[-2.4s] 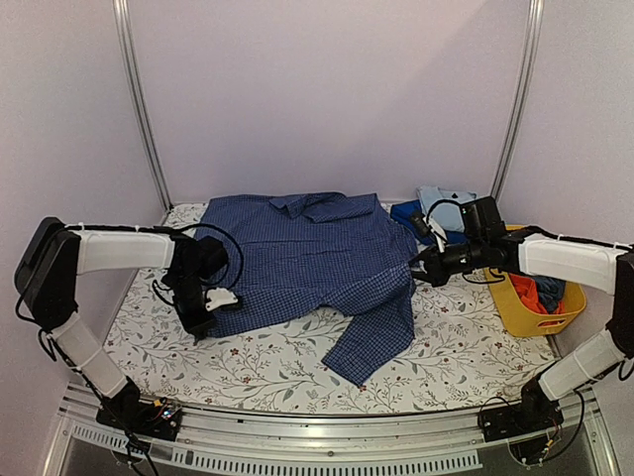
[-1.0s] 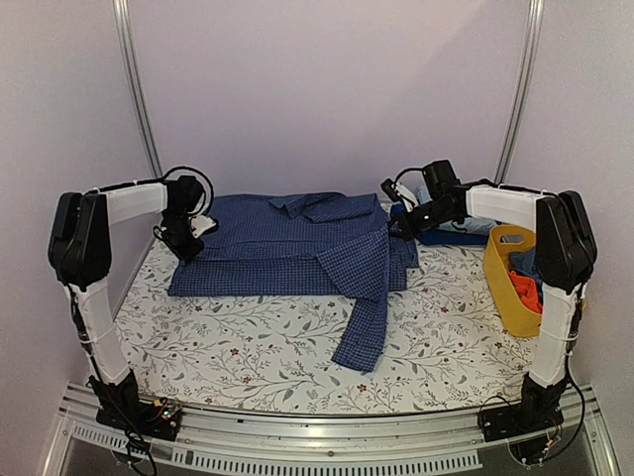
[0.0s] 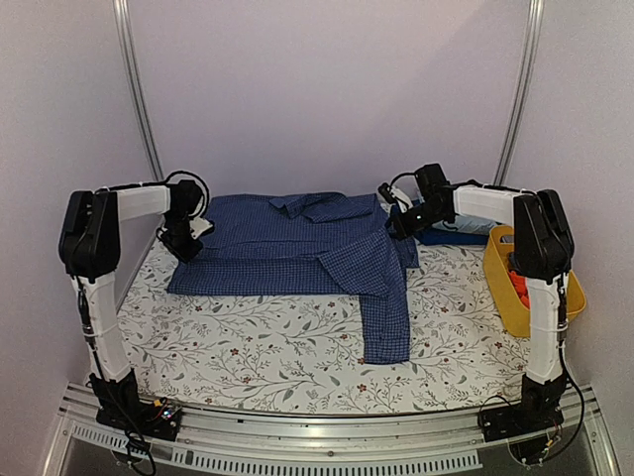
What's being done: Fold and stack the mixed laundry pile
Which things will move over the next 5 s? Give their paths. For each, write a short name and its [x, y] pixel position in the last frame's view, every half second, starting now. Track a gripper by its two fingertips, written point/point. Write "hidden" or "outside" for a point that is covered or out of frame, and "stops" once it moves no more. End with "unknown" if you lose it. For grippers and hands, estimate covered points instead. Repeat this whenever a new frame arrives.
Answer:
blue checked shirt: [306, 254] [307, 254] [307, 254] [307, 254] [307, 254] [307, 254] [309, 255] [310, 266] [312, 280] stops
robot's left gripper: [184, 261]/[185, 262] [173, 254]/[186, 264] [142, 210]/[174, 206] [163, 262]/[190, 244] [168, 276]/[188, 260] [165, 302]/[180, 287] [174, 293]/[174, 293] [168, 304]/[168, 304] [151, 317]/[175, 291] [175, 258]/[207, 242] [193, 269]/[228, 257]
robot's right gripper: [382, 234]/[382, 234] [378, 236]/[387, 233] [410, 246]/[423, 249] [410, 283]/[420, 289] [392, 280]/[397, 284] [395, 286]/[396, 287] [395, 288]/[396, 288] [404, 311]/[405, 311] [405, 317]/[419, 326] [427, 316]/[442, 326] [414, 386]/[429, 384]

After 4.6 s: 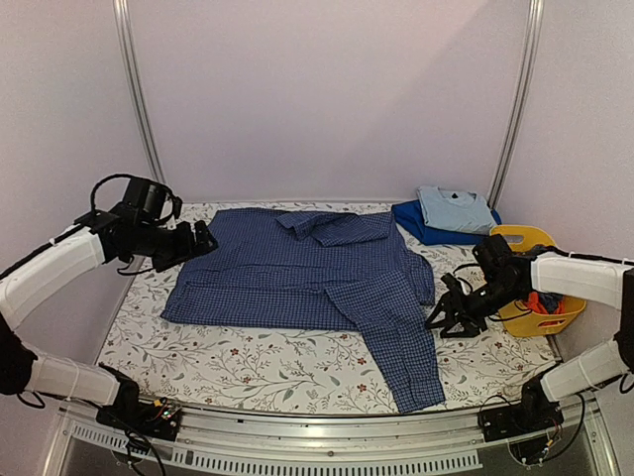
blue checked shirt: [312, 281] [312, 281] [312, 281] [311, 281] [306, 277] stops
robot's left gripper: [184, 259]/[217, 245] [192, 268]/[228, 257] [187, 260]/[224, 251] [172, 257]/[209, 247] [163, 254]/[197, 242] [172, 250]/[206, 237] [187, 233]/[218, 219] [198, 225]/[225, 209] [214, 258]/[236, 243] [257, 285]/[269, 276] [267, 304]/[277, 294]
robot's right gripper: [425, 326]/[440, 335] [414, 392]/[430, 389] [402, 393]/[421, 384] [403, 398]/[405, 396] [368, 343]/[369, 343] [358, 196]/[359, 196] [348, 199]/[348, 200] [320, 199]/[321, 200] [302, 259]/[303, 261] [339, 247]/[347, 256] [372, 273]/[383, 280]

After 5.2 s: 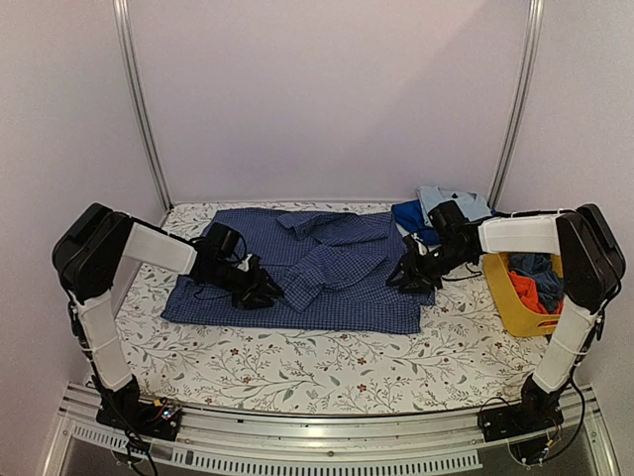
blue checked shirt: [302, 274] [302, 274] [302, 274] [302, 274] [302, 274] [302, 274] [302, 274] [302, 274] [302, 274] [300, 291] [298, 314]
robot's left gripper: [274, 304]/[283, 294] [284, 292]/[287, 289] [280, 262]/[280, 262] [265, 226]/[265, 226] [244, 262]/[244, 262] [230, 277]/[230, 277] [219, 280]/[219, 280] [202, 267]/[219, 259] [205, 285]/[217, 280] [195, 318]/[206, 312] [186, 341]/[198, 332]
robot's right gripper: [387, 284]/[398, 291] [392, 287]/[405, 293] [393, 270]/[410, 276] [386, 276]/[403, 280] [388, 289]/[404, 292] [388, 293]/[404, 295] [391, 294]/[407, 296] [375, 282]/[389, 282] [362, 300]/[375, 300] [366, 318]/[379, 318] [363, 357]/[377, 356]

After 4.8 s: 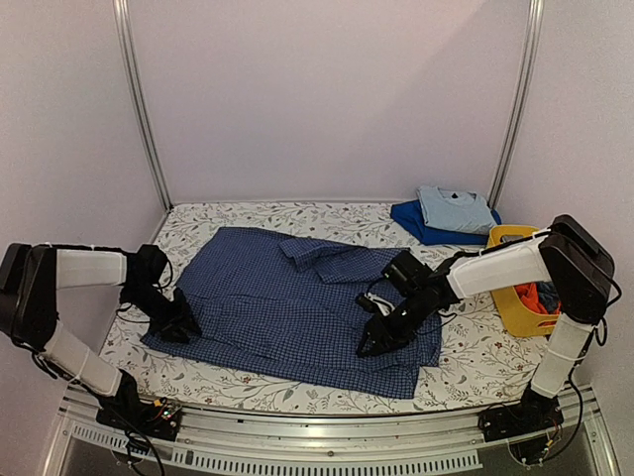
blue checked shirt: [296, 313] [302, 314] [302, 314] [299, 327] [299, 328] [299, 328] [300, 321] stops
robot's left gripper: [190, 341]/[202, 333] [181, 293]/[195, 283] [191, 324]/[203, 316] [187, 353]/[198, 344] [241, 251]/[266, 244] [280, 272]/[293, 281] [278, 184]/[278, 184] [256, 172]/[263, 171] [227, 172]/[247, 167] [190, 215]/[211, 208] [195, 235]/[216, 228]
robot's right gripper: [360, 357]/[373, 356] [377, 342]/[393, 342] [378, 324]/[395, 326] [383, 334]/[398, 336] [375, 279]/[392, 281] [401, 200]/[428, 206] [400, 207]/[423, 210] [400, 241]/[419, 243] [388, 236]/[405, 238] [365, 239]/[388, 231] [375, 242]/[399, 228]

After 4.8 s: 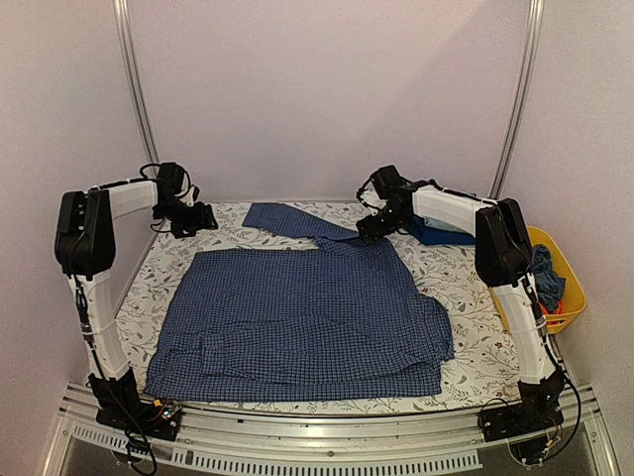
blue checked shirt: [300, 320] [303, 316] [307, 310] [307, 310] [307, 310] [307, 310] [306, 308] [306, 307] [307, 314] [307, 320] [307, 321]
robot's left gripper: [196, 234]/[217, 227] [194, 240]/[214, 233] [207, 230]/[223, 223] [204, 243]/[217, 241] [209, 244]/[216, 246] [216, 243]/[221, 245] [218, 243]/[218, 243] [209, 234]/[209, 234] [200, 252]/[200, 252] [194, 268]/[194, 268] [194, 270]/[194, 270]
robot's right gripper: [364, 238]/[387, 226] [384, 226]/[409, 221] [395, 227]/[416, 229] [394, 235]/[410, 238] [392, 239]/[402, 241] [390, 235]/[398, 236] [393, 237]/[393, 237] [398, 228]/[398, 228] [402, 243]/[402, 243] [399, 276]/[399, 276] [400, 282]/[400, 282]

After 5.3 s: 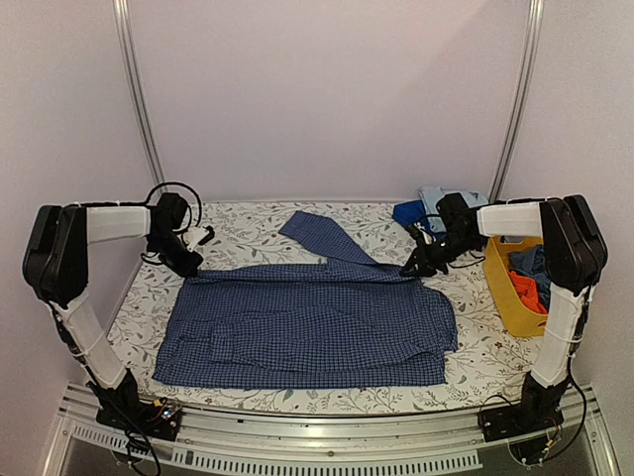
robot's left gripper: [195, 275]/[195, 275] [186, 272]/[193, 276] [168, 241]/[193, 228] [176, 277]/[186, 261] [187, 288]/[194, 278] [195, 278]/[196, 276] [188, 272]/[191, 268] [168, 250]/[182, 236] [179, 278]/[190, 267] [191, 302]/[201, 292] [196, 301]/[199, 298]
robot's right gripper: [401, 275]/[402, 275] [402, 283]/[402, 283] [408, 287]/[408, 287] [408, 290]/[409, 290] [408, 289]/[408, 289] [408, 286]/[408, 286] [404, 286]/[404, 287] [407, 264]/[420, 271] [401, 269]/[412, 274] [401, 280]/[411, 284] [403, 288]/[407, 289]

